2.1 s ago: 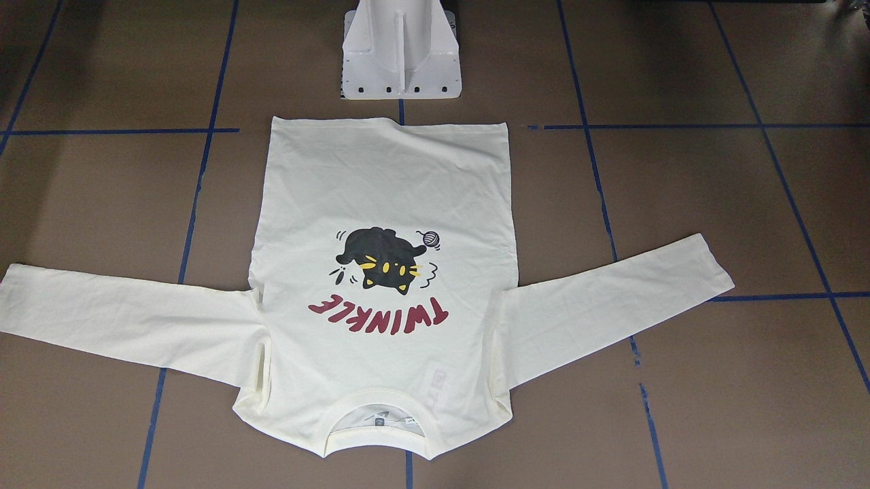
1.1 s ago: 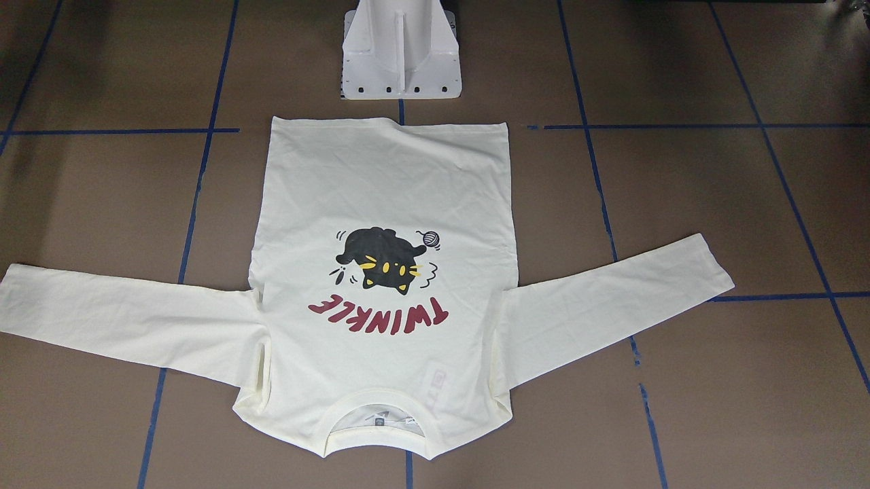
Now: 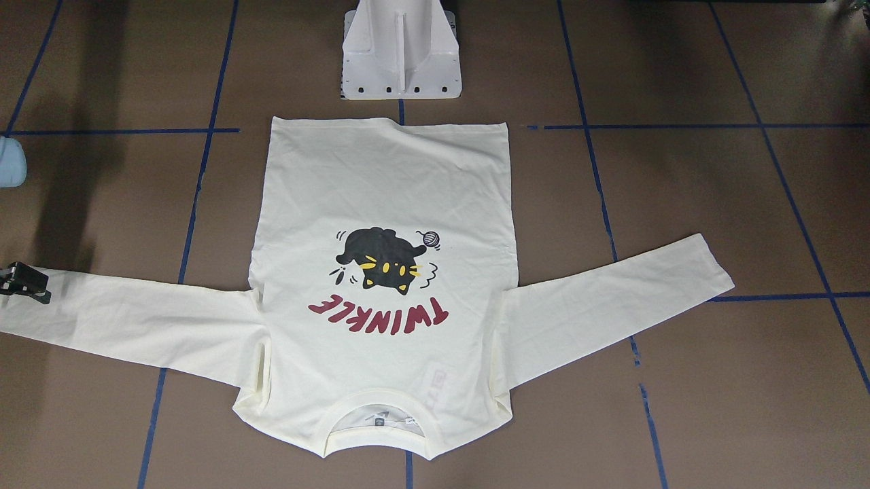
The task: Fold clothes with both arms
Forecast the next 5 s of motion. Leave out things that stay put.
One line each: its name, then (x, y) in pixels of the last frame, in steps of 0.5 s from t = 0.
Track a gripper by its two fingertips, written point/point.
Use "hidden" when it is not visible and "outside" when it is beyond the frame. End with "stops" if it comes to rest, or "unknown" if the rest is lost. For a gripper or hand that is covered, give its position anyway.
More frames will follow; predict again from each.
white long-sleeve cat shirt: (379, 289) (379, 289) (379, 289) (379, 289) (379, 289) (379, 289) (382, 289) (386, 289) (394, 289) (401, 289) (405, 289)
robot's right gripper: (47, 301)/outside (24, 299)/outside (21, 298)/outside (21, 297)/outside (20, 298)/outside (10, 299)/(9, 299) (34, 296)/(33, 296) (111, 314)/(110, 314) (257, 348)/(256, 348) (465, 322)/(464, 322) (522, 300)/(521, 301)

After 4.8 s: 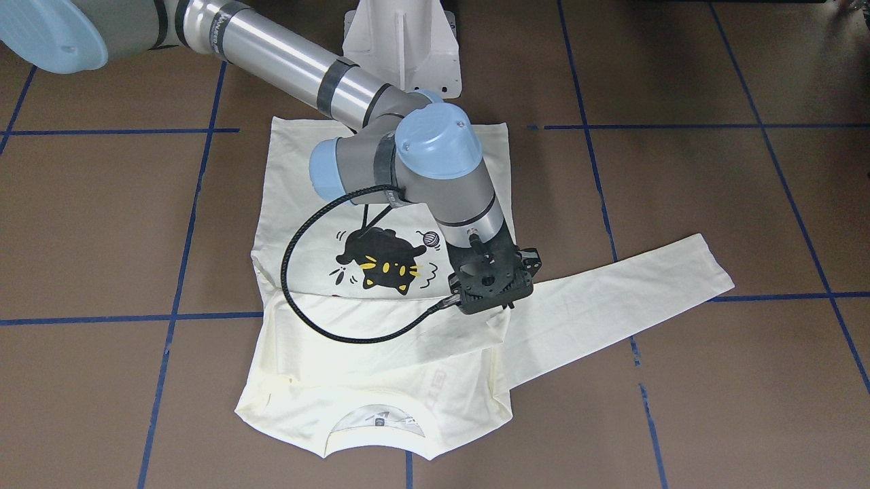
robot's left gripper: outside outside outside outside outside/(853, 203) (797, 237)/(754, 240) (746, 252)/(707, 263) (744, 264)/(705, 275) (740, 263)/(701, 274) (734, 263)/(697, 273) (726, 267)/(703, 274)
robot's right gripper: (511, 306)/(510, 307) (527, 297)/(525, 297) (537, 277)/(536, 277) (532, 264)/(509, 274) (520, 262)/(465, 274) (359, 306)/(302, 308) (241, 300)/(179, 302) (231, 293)/(169, 296) stops

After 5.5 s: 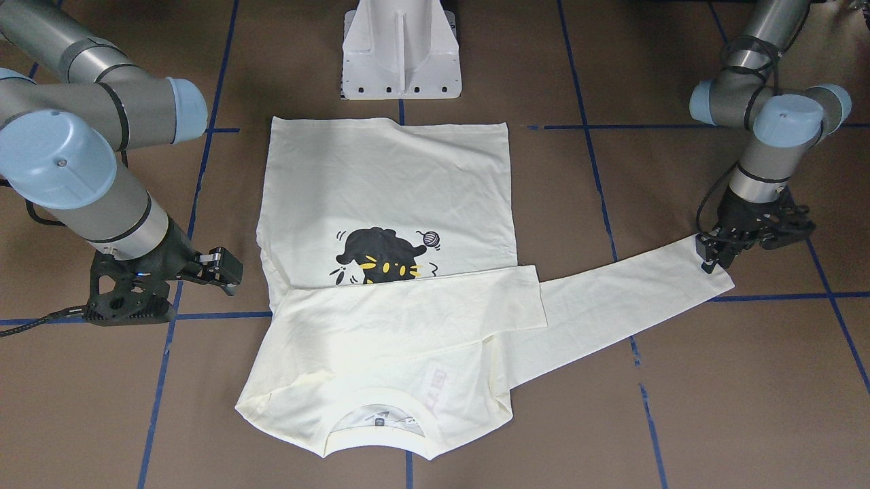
white long-sleeve cat shirt: (405, 289) (405, 289) (405, 289) (402, 289) (396, 289) (388, 287) stops
robot's left gripper: (723, 268)/(705, 274) (713, 271)/(712, 272) (699, 265)/(698, 265) (666, 260)/(665, 260) (584, 262)/(584, 262) (452, 237)/(451, 237) (310, 265)/(309, 265) (269, 294)/(257, 298) (291, 271)/(242, 279) (386, 244)/(334, 247) (508, 185)/(458, 179)
robot's right gripper: (232, 291)/(172, 295) (231, 292)/(170, 295) (227, 292)/(167, 295) (222, 292)/(161, 294) (156, 271)/(95, 271) (107, 251)/(45, 251) (104, 251)/(42, 251) (104, 251)/(43, 252) (112, 252)/(51, 254) (179, 234)/(125, 235) (263, 167)/(216, 167)

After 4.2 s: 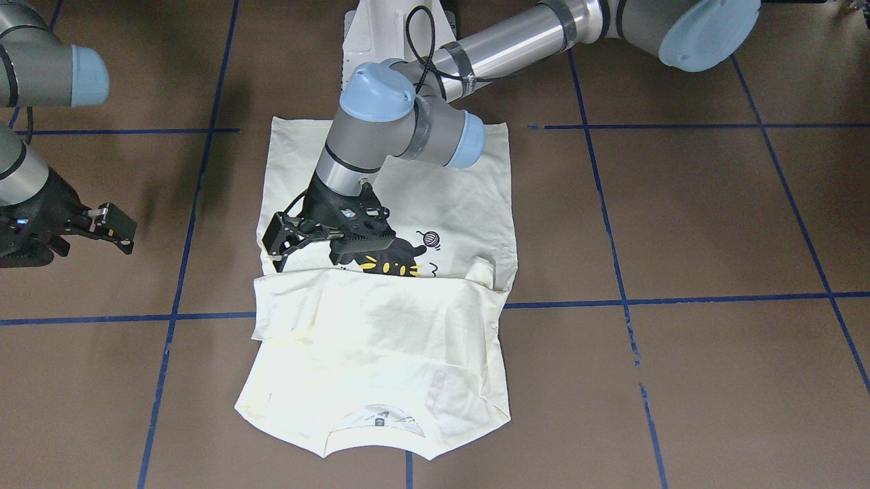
robot's left gripper: (329, 263)/(277, 269) (446, 217)/(395, 215) (545, 159)/(495, 152) (552, 147)/(502, 138) (548, 145)/(497, 136) (547, 146)/(497, 136) (546, 146)/(496, 136) (545, 146)/(495, 137) (545, 147)/(495, 138) (546, 150)/(496, 143) (529, 137)/(486, 141)
robot's right gripper: (132, 250)/(73, 252) (224, 203)/(174, 204) (283, 142)/(240, 142) (292, 125)/(253, 122) (303, 124)/(266, 122) (299, 126)/(271, 125) (292, 126)/(278, 125) (289, 129)/(276, 128) (285, 131)/(277, 130) stops

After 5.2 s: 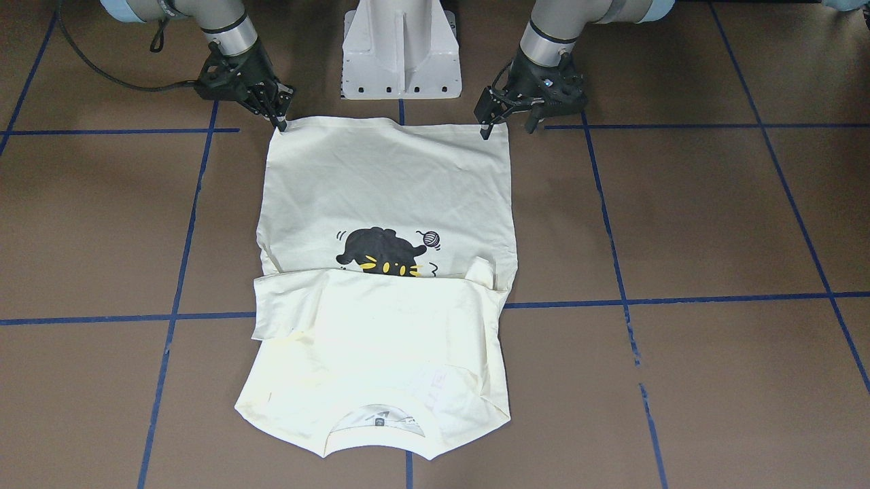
white long-sleeve cat shirt: (383, 287) (383, 287) (383, 287) (383, 287) (383, 287) (383, 287) (383, 285) (383, 284) (384, 257) (385, 213) (387, 188)
robot's left gripper: (517, 126)/(477, 133) (504, 120)/(473, 131) (509, 129)/(482, 140) (510, 131)/(487, 140) (507, 133)/(492, 140) (503, 133)/(495, 136) (504, 131)/(499, 134) (503, 125)/(503, 125) (500, 86)/(499, 87) (492, 34)/(491, 34) (502, 21)/(501, 21)
robot's right gripper: (284, 131)/(284, 131) (287, 131)/(286, 131) (287, 132)/(286, 132) (286, 133)/(285, 133) (286, 134)/(285, 133) (285, 134)/(284, 134) (286, 134)/(285, 134) (283, 132)/(282, 132) (262, 111)/(261, 111) (259, 55)/(258, 55) (260, 30)/(259, 30)

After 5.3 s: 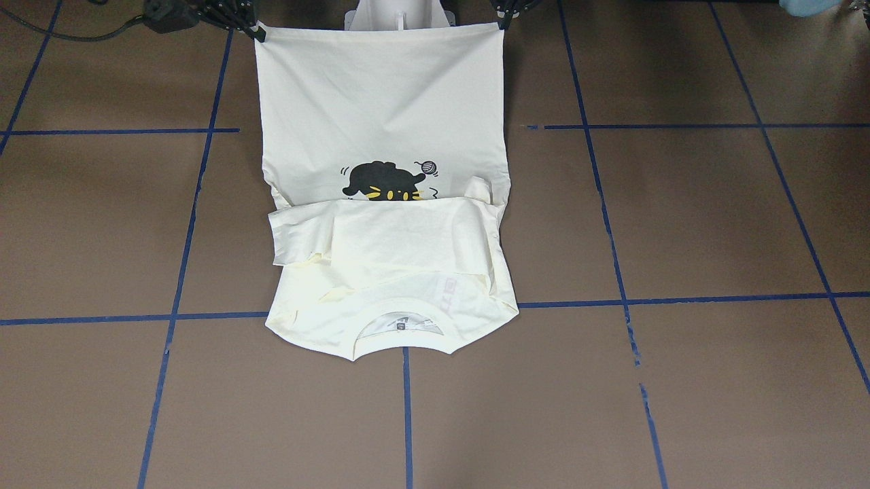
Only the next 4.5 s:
white long-sleeve cat shirt: (387, 189) (390, 210) (393, 237) (397, 266) (397, 276) stops
robot's left gripper: (502, 29)/(501, 29) (528, 68)/(527, 68) (552, 137)/(551, 137) (576, 233)/(575, 233) (572, 303)/(571, 303) (566, 315)/(565, 315) (573, 312)/(551, 319) (592, 304)/(544, 319) (590, 295)/(541, 309) (592, 294)/(542, 308)
robot's right gripper: (265, 41)/(264, 41) (266, 99)/(265, 100) (247, 180)/(246, 180) (262, 301)/(261, 301) (252, 359)/(251, 359) (261, 355)/(260, 354) (265, 349)/(254, 346) (275, 298)/(233, 295) (277, 227)/(235, 228) (298, 243)/(262, 243)

